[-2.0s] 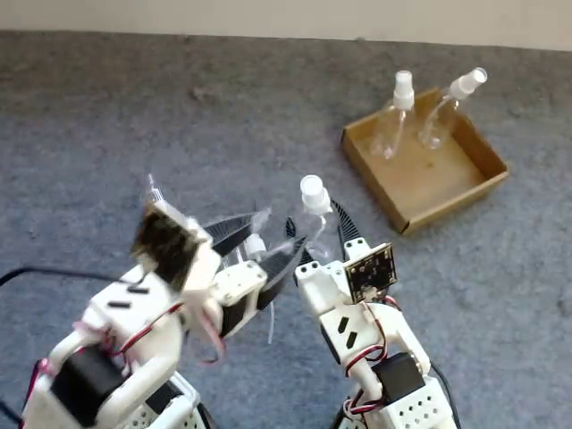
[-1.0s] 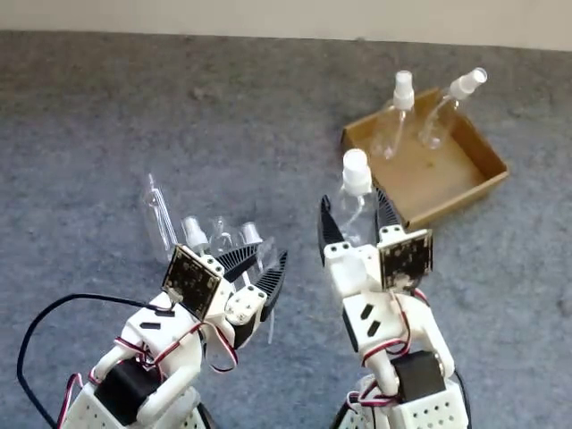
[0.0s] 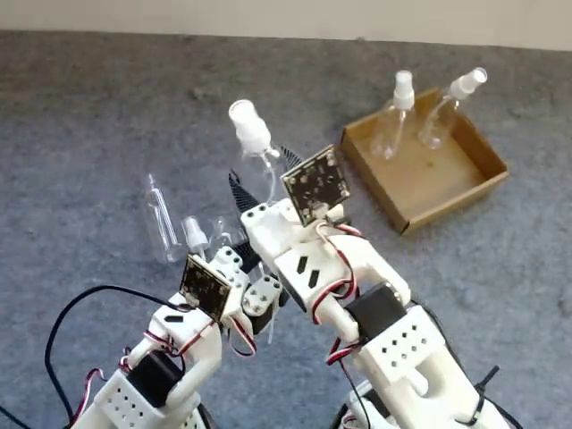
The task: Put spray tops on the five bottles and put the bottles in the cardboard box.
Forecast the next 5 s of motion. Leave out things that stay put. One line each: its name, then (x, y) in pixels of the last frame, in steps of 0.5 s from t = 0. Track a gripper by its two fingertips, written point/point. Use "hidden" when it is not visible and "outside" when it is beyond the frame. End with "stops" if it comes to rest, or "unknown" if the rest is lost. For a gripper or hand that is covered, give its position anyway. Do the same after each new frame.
clear bottle with white spray top: (259, 156) (266, 174) (333, 159) (448, 142) (482, 133) (487, 120) (490, 116) (489, 119) (480, 128) (477, 134) (477, 141)
left gripper: (271, 236)/(291, 250) (256, 221)/(281, 229) (263, 216)/(283, 223) stops
right gripper: (231, 172)/(282, 147) (232, 175)/(279, 148) (305, 161)/(353, 148) (421, 139)/(468, 140) (462, 133)/(503, 139) (470, 118)/(508, 125) (474, 112)/(511, 120) (474, 113)/(510, 122) (466, 125)/(501, 131) (461, 128)/(499, 135) (460, 130)/(503, 137)

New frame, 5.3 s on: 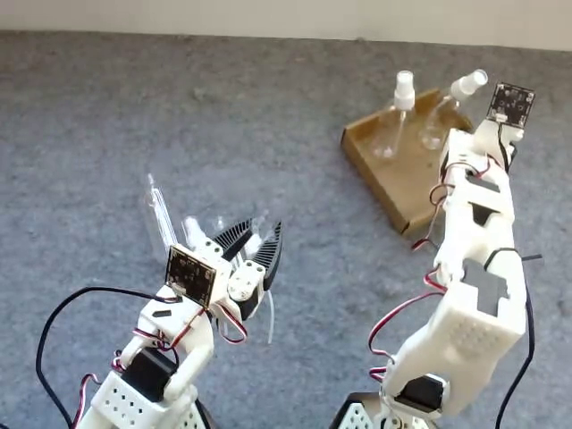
clear plastic bottle: (232, 266) (232, 266) (232, 266) (232, 266) (232, 266) (232, 266) (232, 266) (228, 264) (228, 259) (255, 245) (304, 233)
left gripper: (264, 214)/(282, 222) (263, 215)/(281, 222) (262, 217)/(279, 223) (196, 197)/(215, 197) (135, 189)/(154, 186) (96, 197)/(115, 193) (21, 231)/(39, 225) (19, 257)/(38, 253) (18, 268)/(38, 265) stops
right gripper: (459, 131)/(505, 139) (465, 128)/(510, 138) (472, 127)/(517, 138) (456, 141)/(506, 146) (378, 176)/(426, 165) (270, 221)/(314, 198) (213, 257)/(251, 236) (207, 267)/(246, 247) (207, 267)/(244, 250) (235, 250)/(269, 233) (285, 238)/(319, 223)

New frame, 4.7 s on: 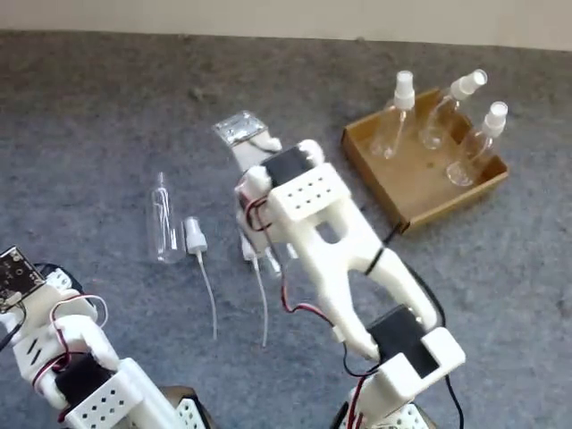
clear plastic bottle: (273, 237) (314, 239) (323, 241) (321, 238) (320, 236) (318, 229) (318, 225) (318, 221) (319, 218) (320, 214) (355, 200)
left gripper: (18, 268)/(38, 265) (18, 268)/(39, 264) (20, 266)/(42, 263) (21, 265)/(44, 262) (21, 265)/(44, 262) (21, 265)/(44, 262) (21, 265)/(44, 262) (21, 265)/(44, 262) (21, 265)/(44, 262) (21, 265)/(44, 262) (45, 253)/(66, 248)
right gripper: (253, 240)/(286, 223) (296, 244)/(329, 230) (305, 248)/(343, 233) (303, 245)/(345, 229) (301, 242)/(342, 225) (298, 231)/(337, 216) (297, 220)/(335, 206) (296, 213)/(333, 200) (297, 208)/(333, 196) (299, 204)/(333, 192) (326, 192)/(374, 177)

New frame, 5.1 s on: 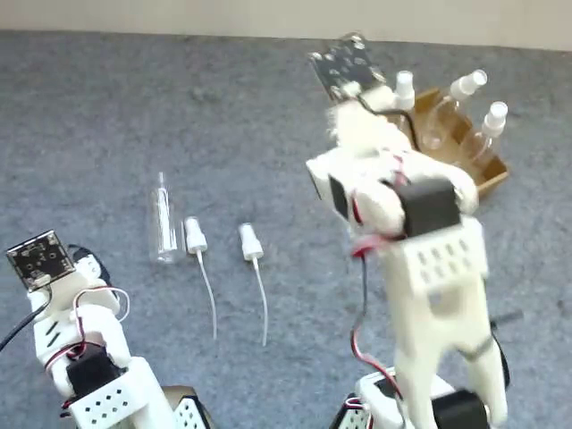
clear plastic bottle: (362, 197) (393, 207) (380, 219) (354, 213) (355, 216) (357, 220) (369, 221) (387, 220) (381, 223) (374, 226) (352, 231)
white spray top with tube: (256, 266) (256, 266) (256, 266) (256, 266) (256, 266) (256, 266) (256, 266) (256, 266) (255, 252) (254, 238) (243, 182)
left gripper: (50, 250)/(71, 246) (95, 244)/(127, 239) (97, 249)/(130, 244) (130, 259)/(164, 257) (161, 253)/(195, 252) (192, 247)/(226, 247) (216, 243)/(248, 243) (237, 240)/(263, 239) (236, 222)/(260, 221) (236, 205)/(258, 204) (222, 154)/(253, 152)
right gripper: (332, 189)/(382, 174) (358, 205)/(420, 185) (343, 214)/(395, 189) (323, 206)/(374, 197) (325, 208)/(375, 201) (328, 211)/(377, 206) (342, 210)/(389, 209) (365, 206)/(408, 210) (357, 212)/(402, 213) (349, 217)/(395, 216) (327, 224)/(371, 216)

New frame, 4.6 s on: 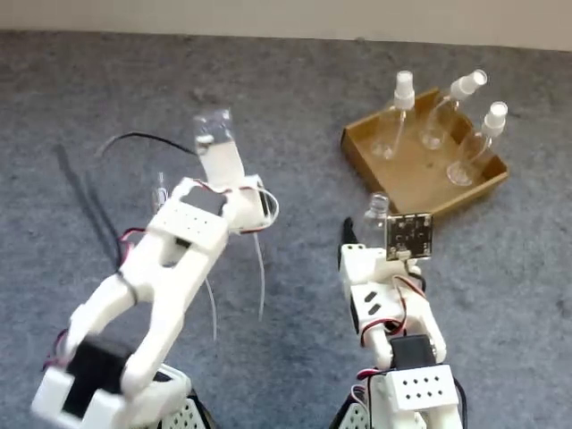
clear plastic bottle: (373, 227) (347, 232) (325, 227) (317, 222) (317, 222) (314, 224) (307, 228) (299, 233) (295, 236) stops
white spray top with tube: (254, 235) (240, 169) (244, 124) (255, 117) (257, 121) (251, 121) (240, 122) (229, 123) (242, 132) (251, 128) (237, 130)
left gripper: (236, 202)/(257, 200) (218, 142)/(252, 140) (218, 100)/(261, 96) (223, 99)/(274, 93) (222, 107)/(277, 101) (216, 108)/(272, 102) (203, 111)/(261, 103) (191, 114)/(250, 105) (202, 123)/(263, 116) (212, 118)/(271, 111) (198, 122)/(258, 112)
right gripper: (348, 218)/(393, 216) (321, 225)/(365, 216) (297, 217)/(340, 202) (287, 209)/(331, 193) (287, 208)/(332, 192) (284, 210)/(328, 192) (276, 216)/(318, 193) (268, 221)/(308, 194) (263, 224)/(302, 194) stops

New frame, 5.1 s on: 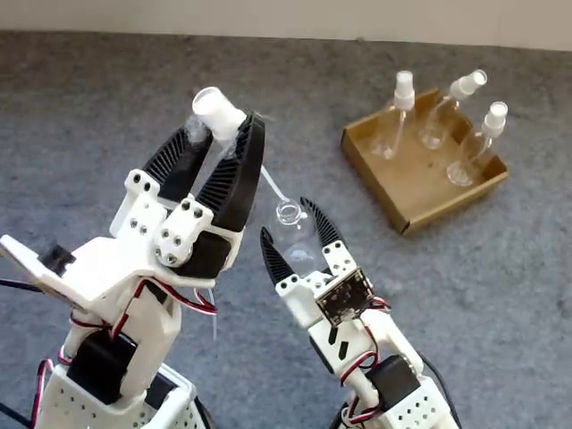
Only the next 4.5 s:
clear plastic bottle: (295, 238) (295, 238) (295, 238) (305, 235) (310, 233) (313, 232) (312, 233) (315, 231) (320, 228) (325, 225)
white spray top with tube: (233, 131) (240, 133) (276, 148) (296, 181) (302, 194) (307, 201) (305, 211) (307, 198) (311, 195) (316, 191)
left gripper: (194, 123)/(255, 114) (201, 124)/(262, 116) (247, 135)/(296, 134) (273, 165)/(313, 166) (281, 176)/(319, 181) (288, 181)/(324, 191) (282, 192)/(322, 197) (277, 187)/(320, 202) (264, 187)/(305, 202) (252, 187)/(291, 201)
right gripper: (263, 227)/(301, 198) (263, 227)/(301, 198) (263, 227)/(301, 198) (273, 221)/(315, 195) (278, 219)/(321, 195) (281, 218)/(324, 195) (280, 219)/(319, 192) (282, 216)/(323, 190) (287, 214)/(329, 189) (293, 211)/(335, 188)

